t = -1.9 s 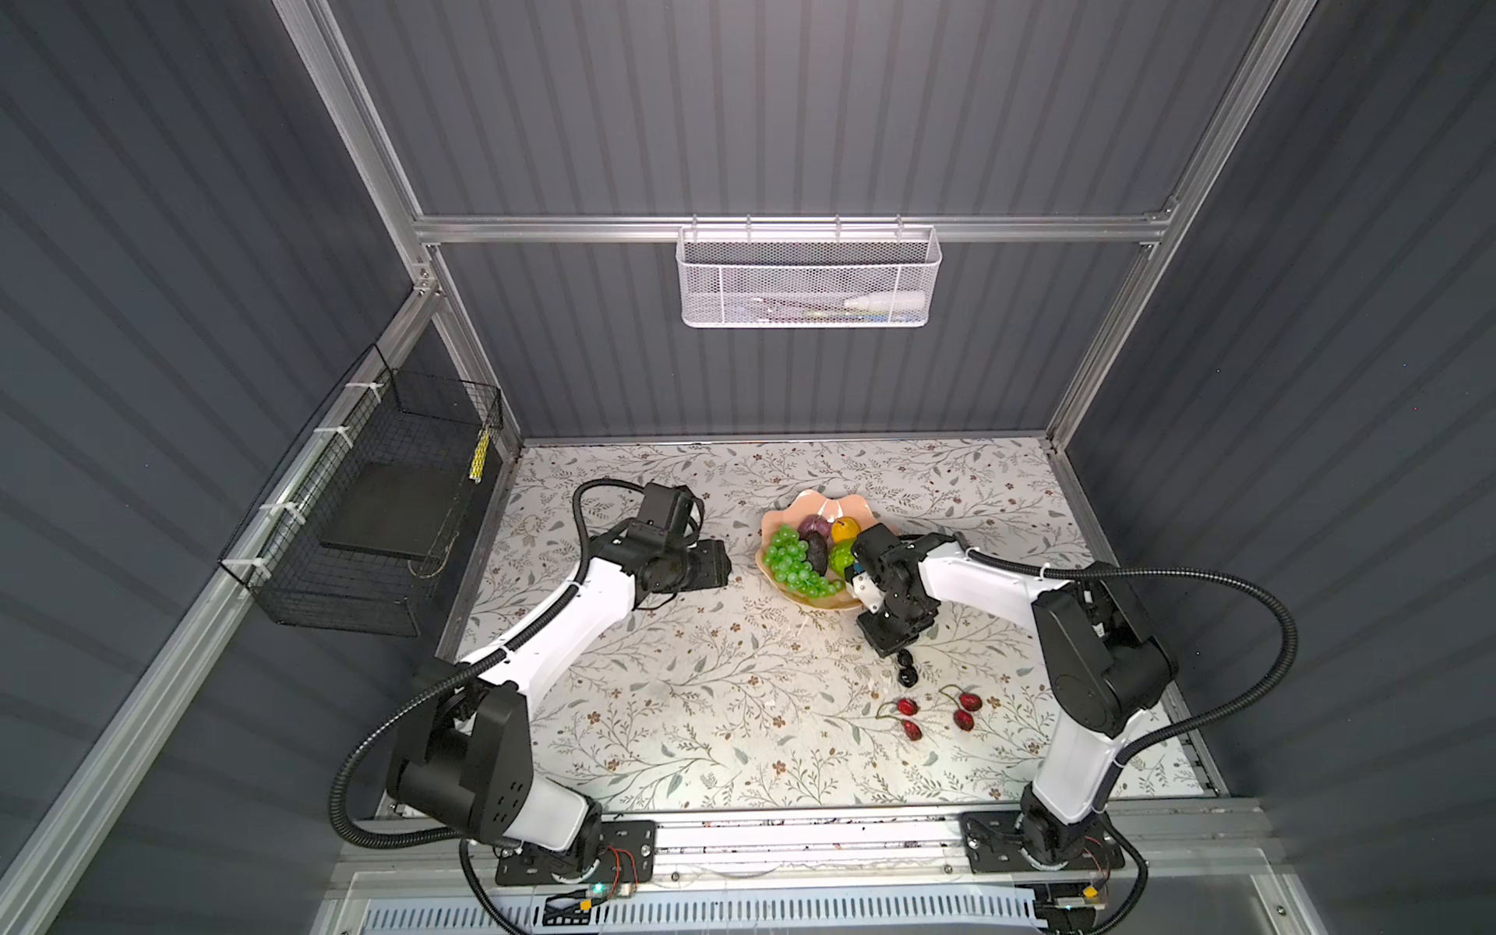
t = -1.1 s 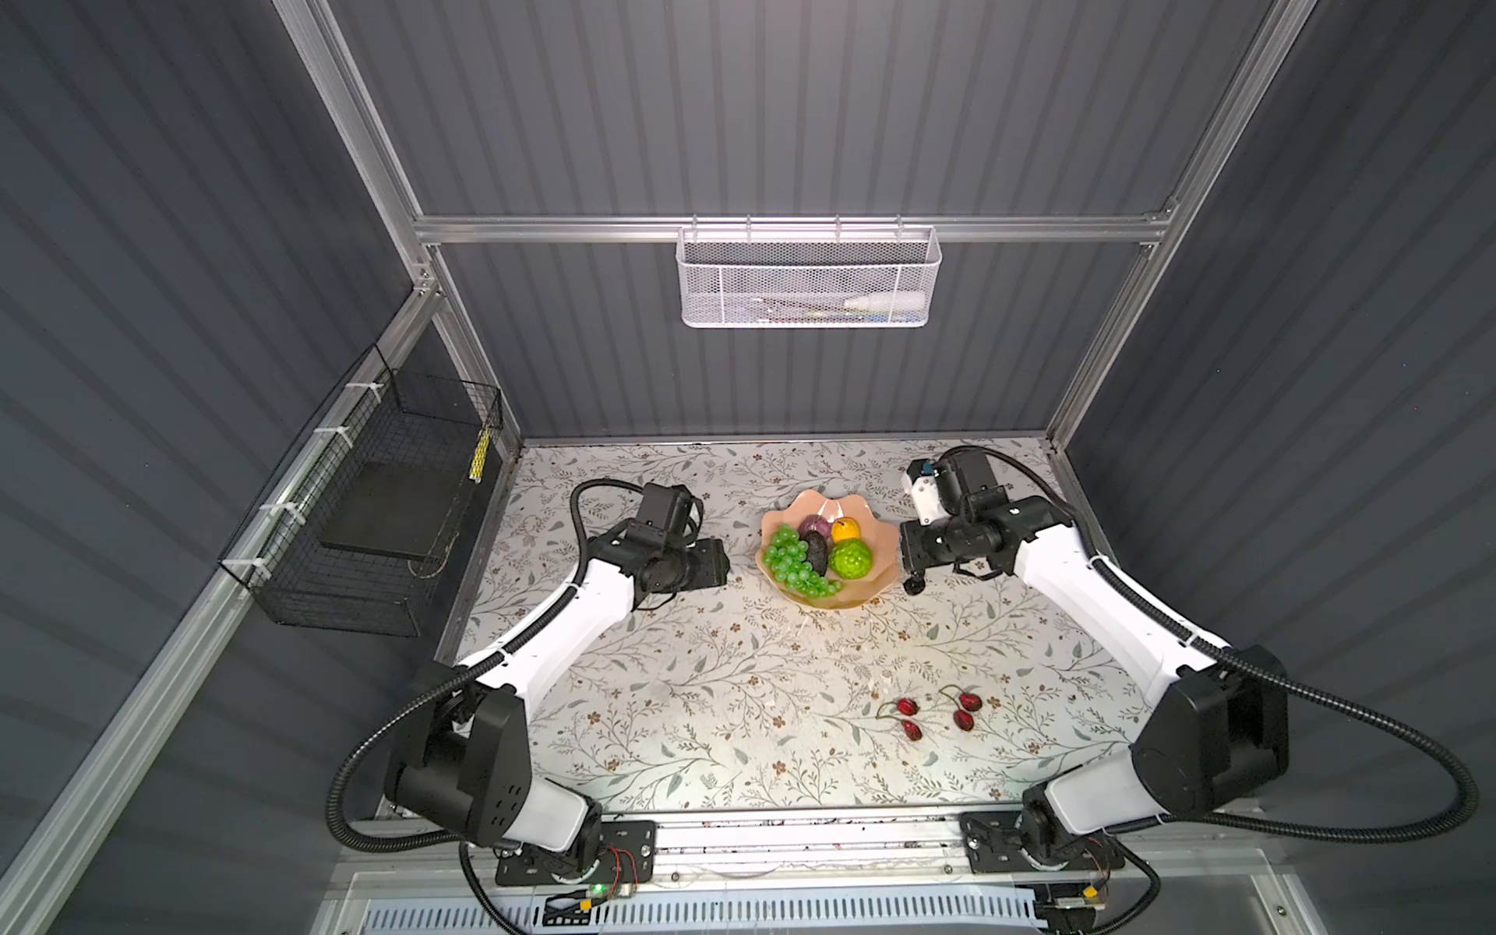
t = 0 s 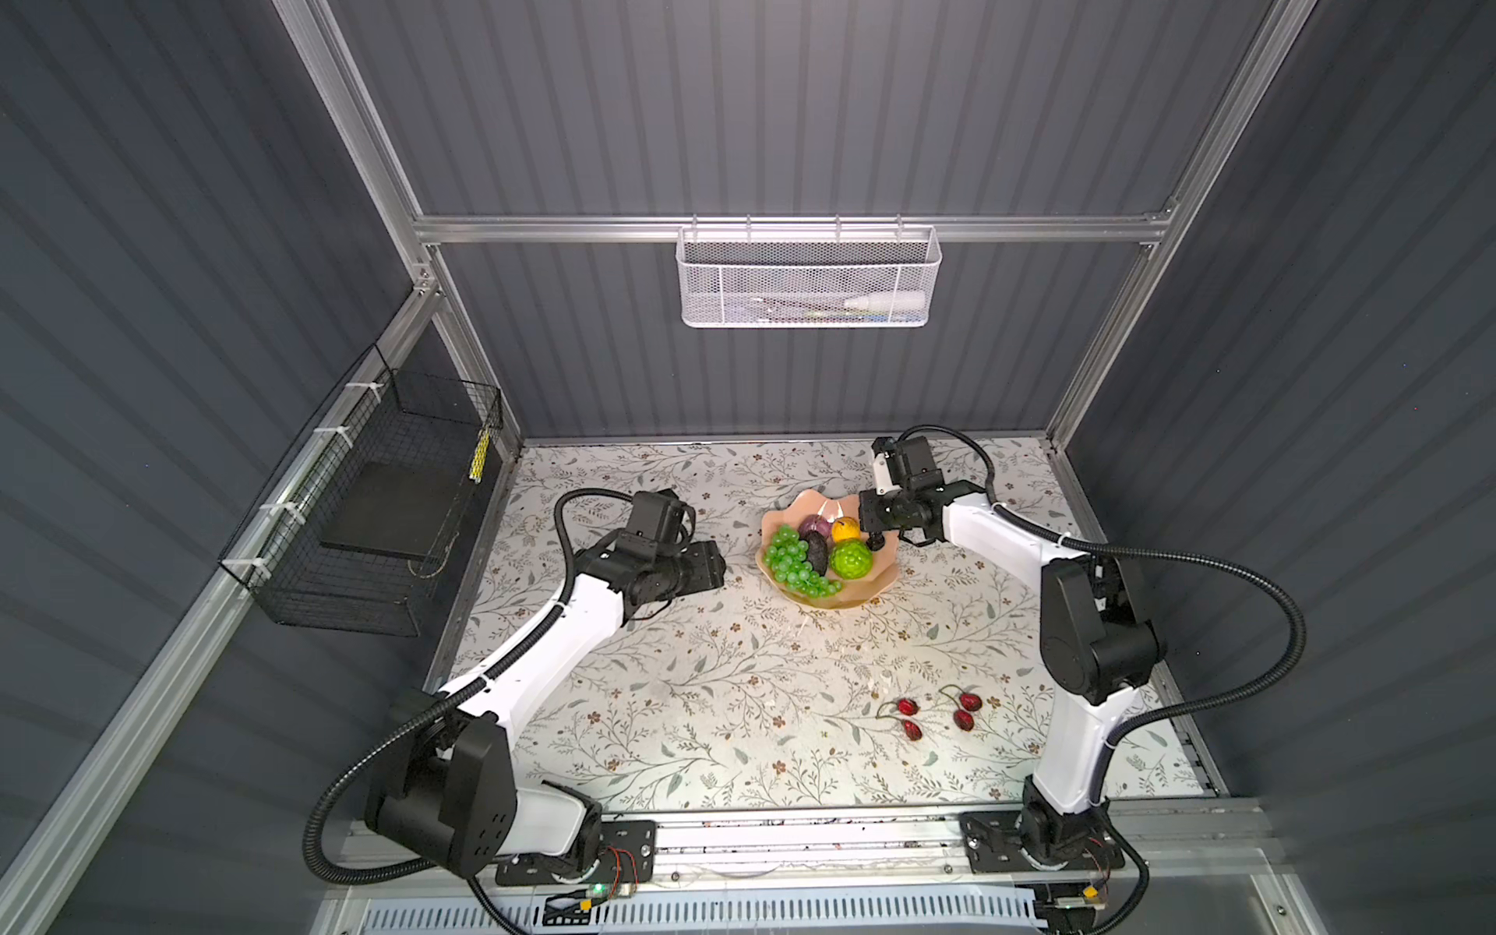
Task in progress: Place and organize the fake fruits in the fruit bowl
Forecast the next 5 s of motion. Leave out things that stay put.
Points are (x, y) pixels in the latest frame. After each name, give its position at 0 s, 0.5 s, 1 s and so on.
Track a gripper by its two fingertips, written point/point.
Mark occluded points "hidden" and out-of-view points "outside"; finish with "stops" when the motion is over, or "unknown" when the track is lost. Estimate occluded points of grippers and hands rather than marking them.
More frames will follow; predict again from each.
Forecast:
left gripper: (725, 577)/(725, 563) (722, 577)/(722, 563) (734, 577)/(736, 563) (790, 623)/(799, 609) (816, 647)/(825, 635) (813, 647)/(820, 636) (812, 646)/(819, 632) (809, 645)/(816, 631) (807, 638)/(814, 626) stops
right gripper: (865, 526)/(863, 517) (856, 521)/(851, 498) (877, 519)/(868, 496) (919, 615)/(912, 594) (930, 666)/(935, 642) (926, 687)/(935, 669) (924, 684)/(930, 670) (918, 681)/(924, 667) (921, 657)/(929, 637) (916, 641)/(924, 621) (900, 667)/(900, 644)

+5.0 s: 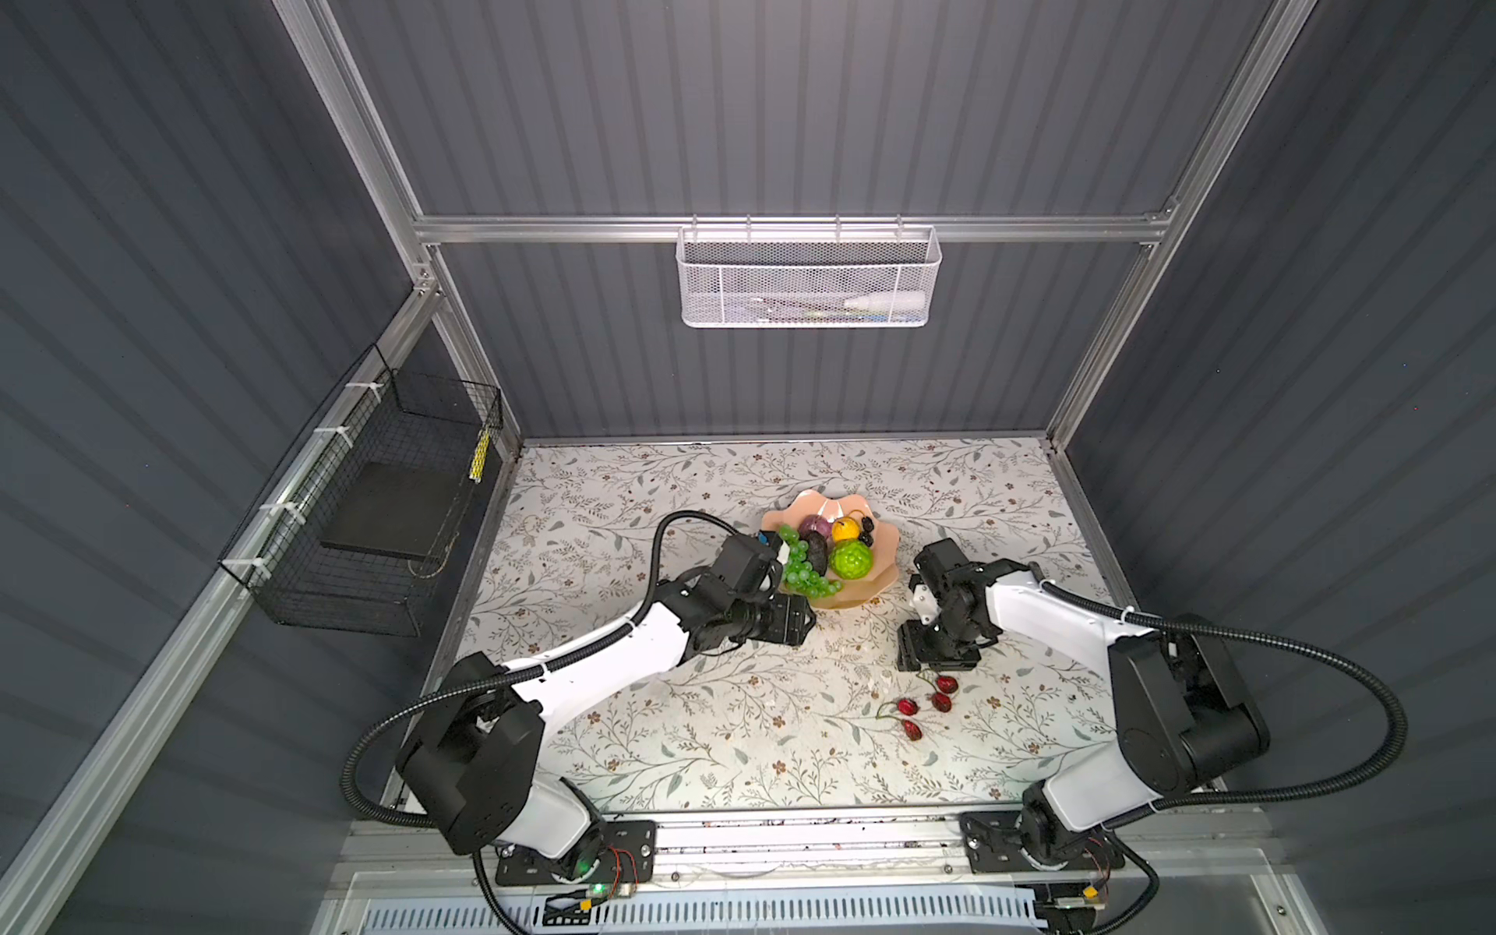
red cherry pair: (942, 692) (944, 701) (947, 708) (947, 708) (947, 708) (947, 708) (951, 706) (965, 692) (964, 684) (936, 627) (899, 550)
left gripper: (809, 631)/(816, 619) (809, 631)/(816, 619) (809, 631)/(816, 619) (879, 681)/(893, 669) (916, 720)/(940, 705) (926, 722)/(949, 708) (935, 706)/(947, 699) (940, 699)/(947, 694) (938, 691)/(945, 686) (910, 636)/(917, 630) (876, 565)/(883, 558)
right gripper: (900, 666)/(900, 643) (902, 678)/(902, 654) (907, 685)/(905, 659) (927, 644)/(925, 626) (955, 597)/(947, 579) (970, 573)/(961, 556) stops

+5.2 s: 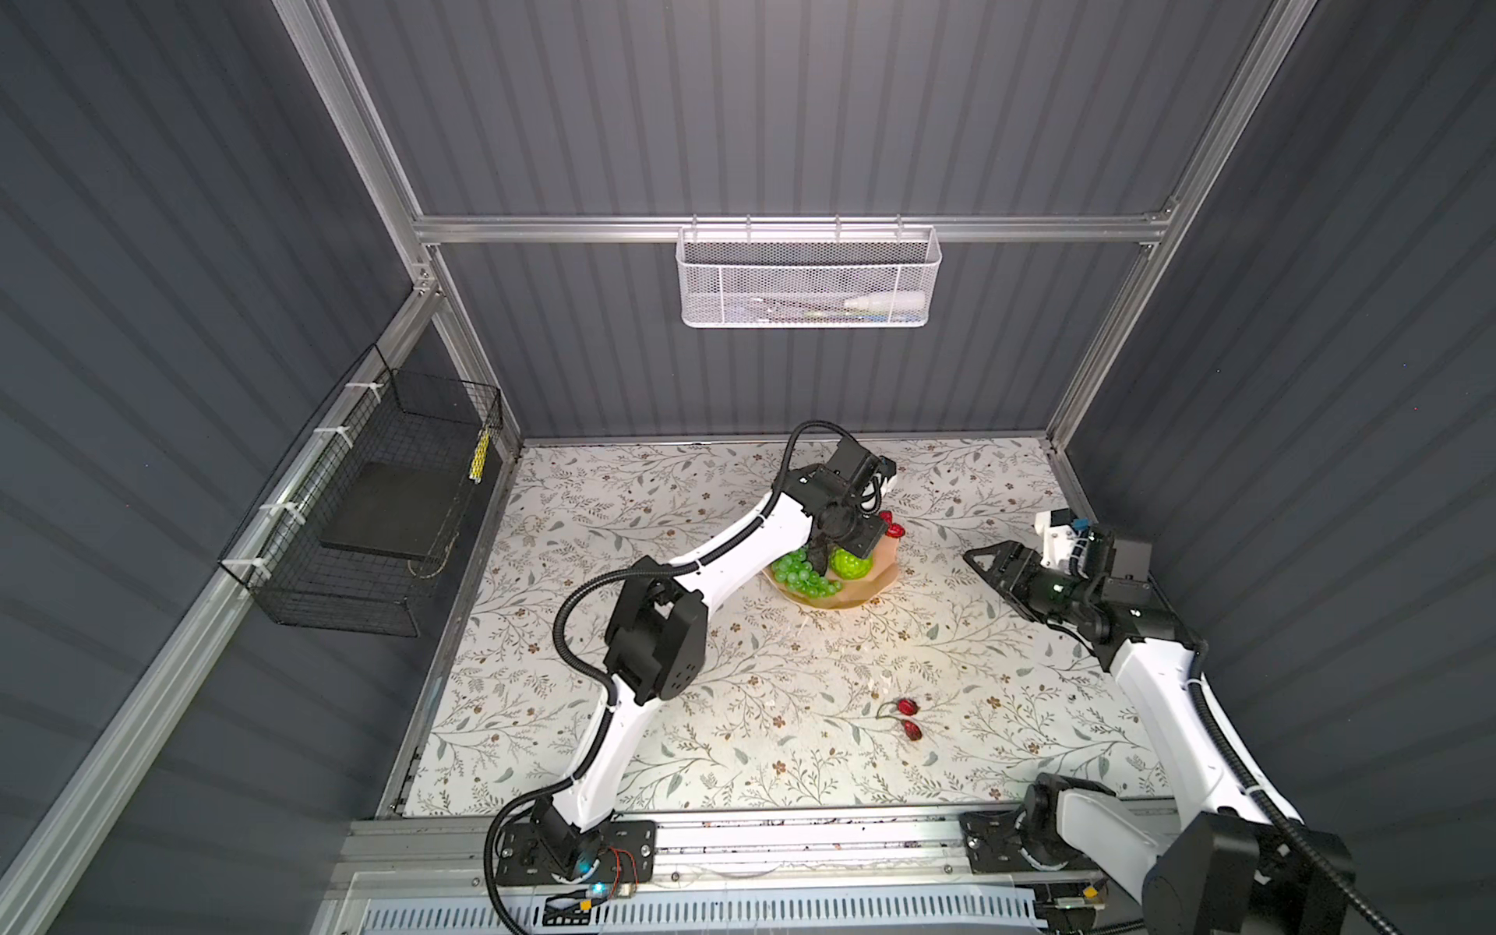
left gripper: (867, 542)/(874, 535) (854, 549)/(866, 539) (846, 554)/(870, 535) (815, 570)/(829, 548) (785, 586)/(789, 561) (767, 591)/(770, 565) stops
right gripper: (972, 573)/(963, 554) (970, 573)/(961, 556) (963, 577)/(954, 561) (923, 653)/(911, 634) (882, 728)/(869, 708) (876, 740)/(864, 720) (880, 742)/(869, 726) (880, 742)/(868, 725) (879, 724)/(864, 702) stops

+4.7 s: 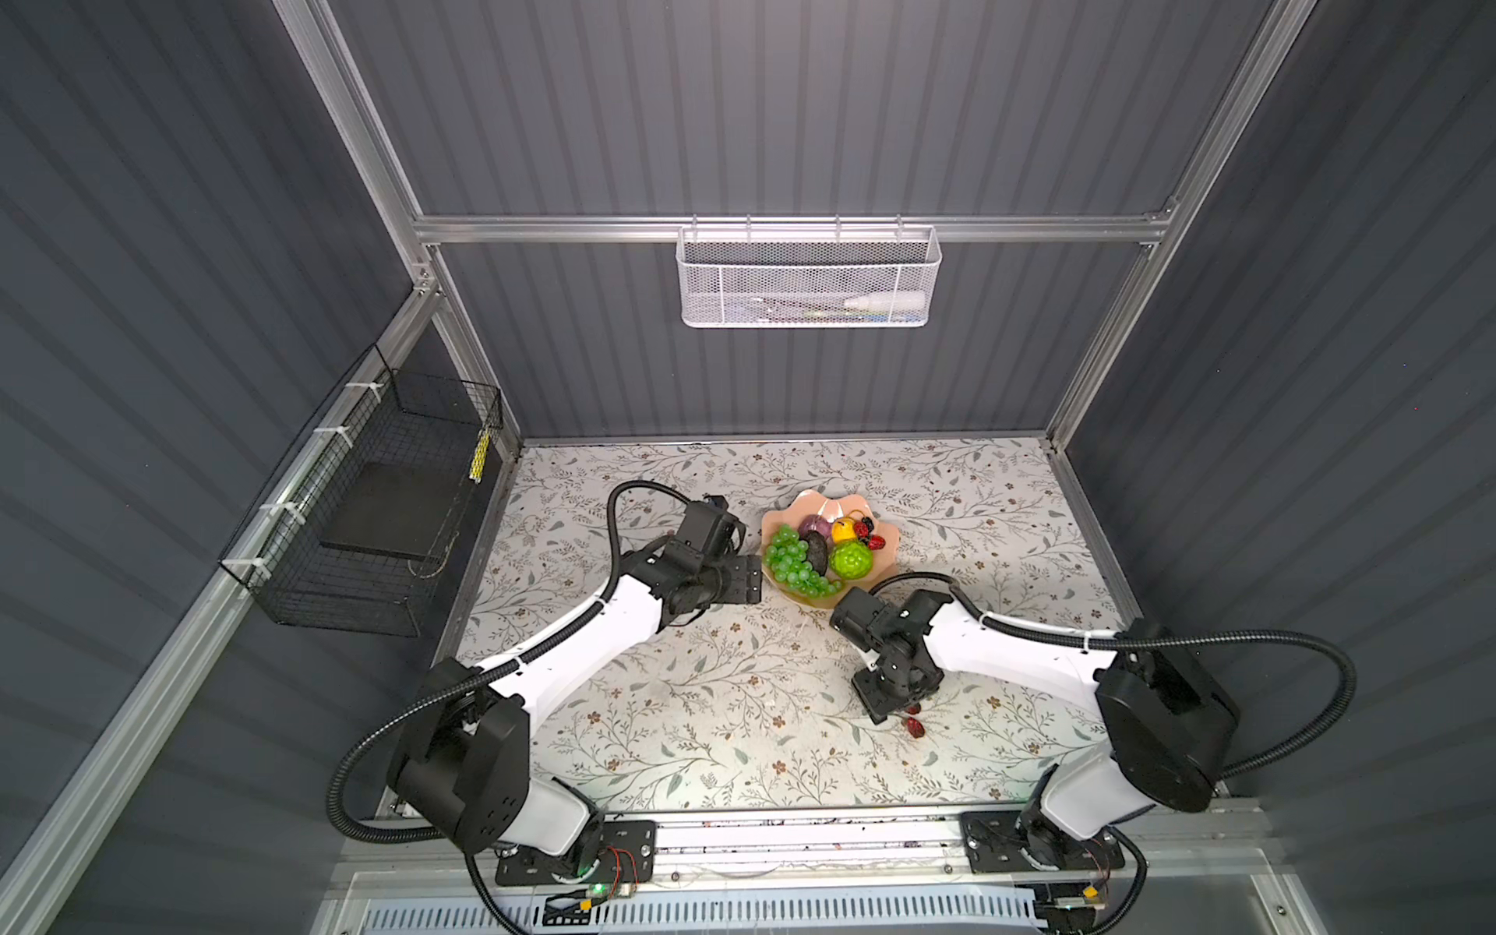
red cherry pair: (912, 718) (912, 728) (914, 737) (916, 739) (912, 750) (905, 755) (907, 748) (905, 659) (887, 561) stops
right gripper: (877, 722)/(860, 699) (878, 724)/(864, 706) (886, 721)/(872, 704) (888, 732)/(877, 711) (888, 743)/(879, 727) (891, 741)/(884, 734) (891, 739)/(884, 732) (901, 654)/(899, 644) (878, 563)/(876, 553) (871, 555)/(867, 545) (871, 556)/(861, 536)

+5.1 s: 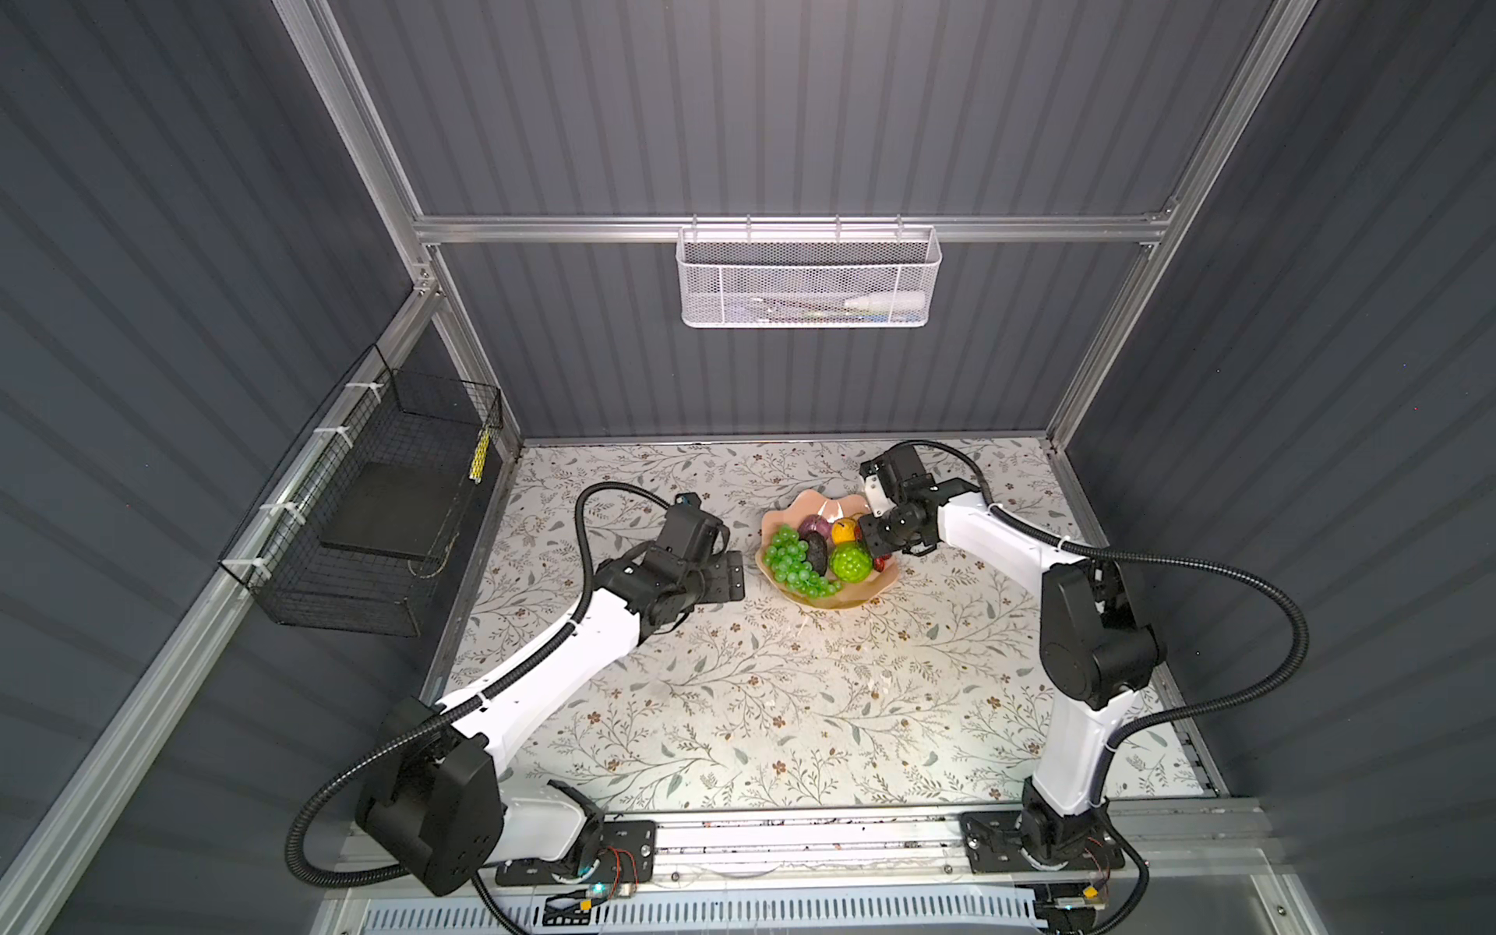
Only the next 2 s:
left gripper: (743, 591)/(743, 563) (724, 576)/(724, 548) (667, 599)/(665, 571) (654, 611)/(654, 583) (643, 607)/(643, 579)
right gripper: (872, 556)/(860, 533) (877, 525)/(869, 498) (942, 563)/(938, 535) (963, 596)/(966, 568) (961, 593)/(966, 567)

